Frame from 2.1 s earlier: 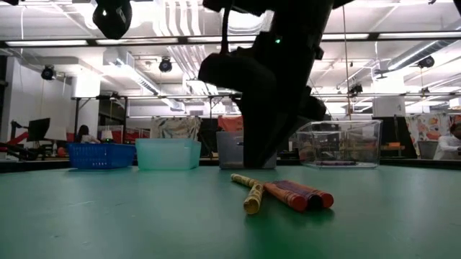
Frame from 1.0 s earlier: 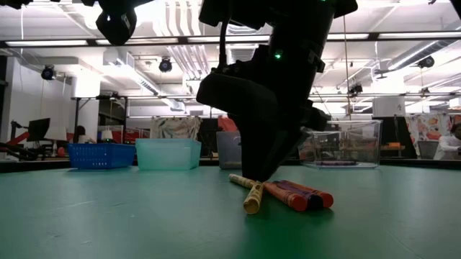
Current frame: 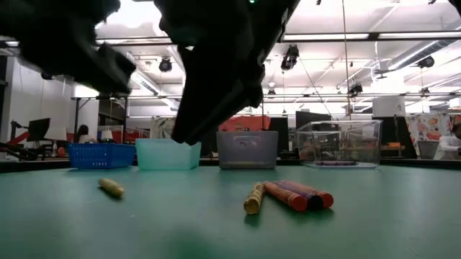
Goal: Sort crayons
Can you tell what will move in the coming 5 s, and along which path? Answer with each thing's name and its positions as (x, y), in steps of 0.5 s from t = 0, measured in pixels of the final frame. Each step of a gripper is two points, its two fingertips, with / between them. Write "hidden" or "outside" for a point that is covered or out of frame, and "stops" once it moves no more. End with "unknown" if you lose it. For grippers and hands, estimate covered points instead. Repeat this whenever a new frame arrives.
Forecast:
yellow crayon: (111, 187) (123, 177) (136, 166) (152, 138) (187, 37) (205, 50) (206, 50) (208, 44) (215, 38) (218, 45) (220, 54)
robot's left gripper: (130, 83)/(122, 78) (97, 188)/(65, 191) (90, 204)/(82, 206) (137, 142)/(137, 142) (180, 44)/(180, 44) (205, 48)/(205, 48) (208, 47)/(208, 47) (207, 40)/(207, 40) (214, 35)/(214, 35) (220, 35)/(220, 35) (218, 33)/(219, 31)
robot's right gripper: (180, 136)/(189, 138) (198, 139)/(205, 140) (197, 138)/(204, 140) (221, 100)/(222, 101) (213, 33)/(215, 38) (218, 31)/(219, 35) (215, 32)/(217, 36) (218, 39)/(221, 44) (218, 21)/(221, 27) (218, 25)/(221, 30) (219, 28)/(219, 28)

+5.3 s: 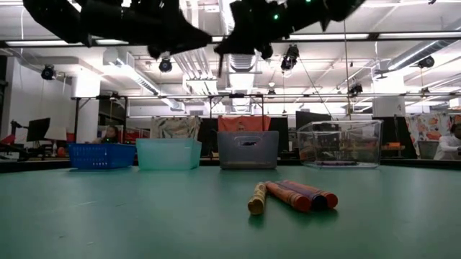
yellow crayon: (221, 59) (244, 124) (247, 129) (247, 143) (246, 158) (246, 163) (246, 163) (246, 163) (246, 163) hidden hidden
robot's left gripper: (207, 40)/(211, 36) (181, 65)/(188, 63) (179, 72)/(186, 70) (181, 78)/(187, 76) (181, 79)/(187, 76) (186, 78)/(192, 73) (193, 72)/(196, 60) (198, 33)/(199, 4) (232, 69)/(245, 46) (241, 102)/(264, 92) (235, 149)/(270, 148)
robot's right gripper: (216, 49)/(216, 49) (239, 118)/(240, 118) (241, 125)/(243, 125) (239, 124)/(245, 124) (243, 106)/(248, 107) (264, 85)/(265, 87) (327, 70)/(325, 76) (429, 47)/(417, 54) outside outside outside

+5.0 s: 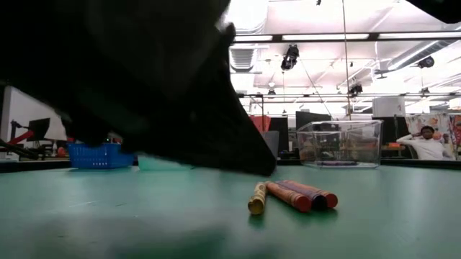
yellow crayon: (258, 198) (257, 198) (239, 196) (237, 191) (209, 148) (181, 71) (163, 36) (185, 19) (189, 7) (205, 8) (211, 25)
orange crayon: (289, 196) (289, 196) (289, 196) (292, 196) (313, 197) (321, 197) stops
purple crayon: (303, 194) (303, 194) (303, 194) (308, 194) (338, 194) (342, 195) (336, 195) stops
orange crayon: (312, 193) (312, 193) (312, 193) (317, 193) (358, 192) (392, 191) (415, 190) (421, 190) (417, 190) stops
robot's left gripper: (235, 149)/(270, 148) (239, 170)/(279, 172) (229, 189)/(260, 193) (224, 197)/(235, 198) (206, 179)/(207, 179) (179, 54)/(180, 54) (147, 40)/(147, 40) (182, 17)/(182, 17) (186, 10)/(186, 10) (204, 9)/(204, 9) (207, 16)/(207, 11)
robot's right gripper: outside outside outside outside outside outside/(449, 140) (355, 128)/(347, 129) (243, 67)/(242, 69) outside outside/(213, 3) (210, 1)/(210, 2)

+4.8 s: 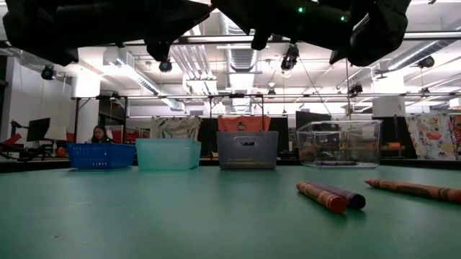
yellow crayon: (209, 10) (214, 48) (234, 105) (245, 150) (244, 161) stops
robot's left gripper: (207, 11)/(207, 10) (203, 29)/(205, 19) (182, 67)/(188, 61) (181, 69)/(187, 64) (181, 69)/(187, 64) (182, 69)/(188, 62) (186, 66)/(191, 57) (187, 64)/(191, 54) (189, 55)/(193, 45) (197, 36)/(202, 28) (202, 36)/(209, 30)
robot's right gripper: outside/(212, 0) (207, 23)/(207, 23) (228, 101)/(228, 101) (247, 137)/(247, 137) (245, 136)/(250, 135) (240, 110)/(244, 110) (253, 80)/(255, 81) (305, 63)/(301, 68) (361, 70)/(363, 78) (404, 123)/(413, 130) (407, 172)/(421, 174)

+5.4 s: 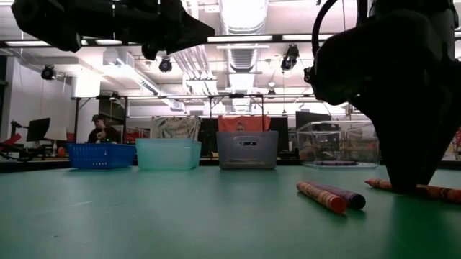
orange crayon: (417, 190) (397, 179) (330, 102) (275, 28) hidden (228, 3) (228, 7) (228, 11) (195, 48) (161, 85) (131, 120)
robot's left gripper: (206, 38)/(212, 33) (210, 34)/(215, 27) (219, 6)/outside (219, 5)/outside outside outside outside outside (233, 4)/(233, 3) (173, 75)/(173, 75) (133, 117)/(133, 117)
robot's right gripper: (406, 190)/(417, 191) (400, 192)/(400, 192) (330, 109)/(330, 109) outside outside outside (226, 0)/(226, 0) (226, 2)/(226, 3) (232, 2)/(234, 9) (242, 31)/(245, 35) (242, 31)/(244, 35)

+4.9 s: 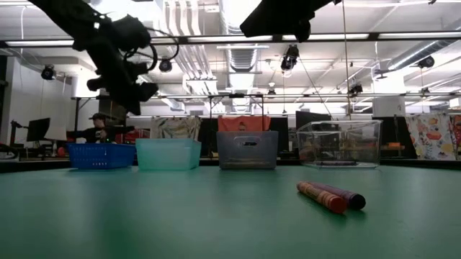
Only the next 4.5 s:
orange crayon: (321, 197) (321, 197) (321, 197) (321, 197) (321, 197) (321, 197) (321, 197) (326, 197) (333, 196) (338, 196)
purple crayon: (336, 195) (336, 195) (336, 195) (336, 195) (336, 195) (336, 195) (336, 195) (345, 194) (362, 192) (372, 191)
orange crayon: (135, 115) (118, 137) (109, 154) hidden hidden hidden hidden hidden hidden hidden
robot's left gripper: (138, 113)/(138, 113) (122, 135)/(122, 135) (117, 139)/(120, 140) (116, 133)/(119, 134) (147, 112)/(150, 112) (167, 72)/(169, 72) (167, 68)/(169, 68) stops
robot's right gripper: (242, 31)/(244, 35) (243, 33)/(245, 37) (243, 35)/(246, 39) (244, 37)/(247, 41) (240, 25)/(242, 32) (242, 72)/(245, 79) (303, 146)/(309, 149) (303, 155)/(309, 157) (310, 179)/(316, 180) (313, 192)/(317, 192)

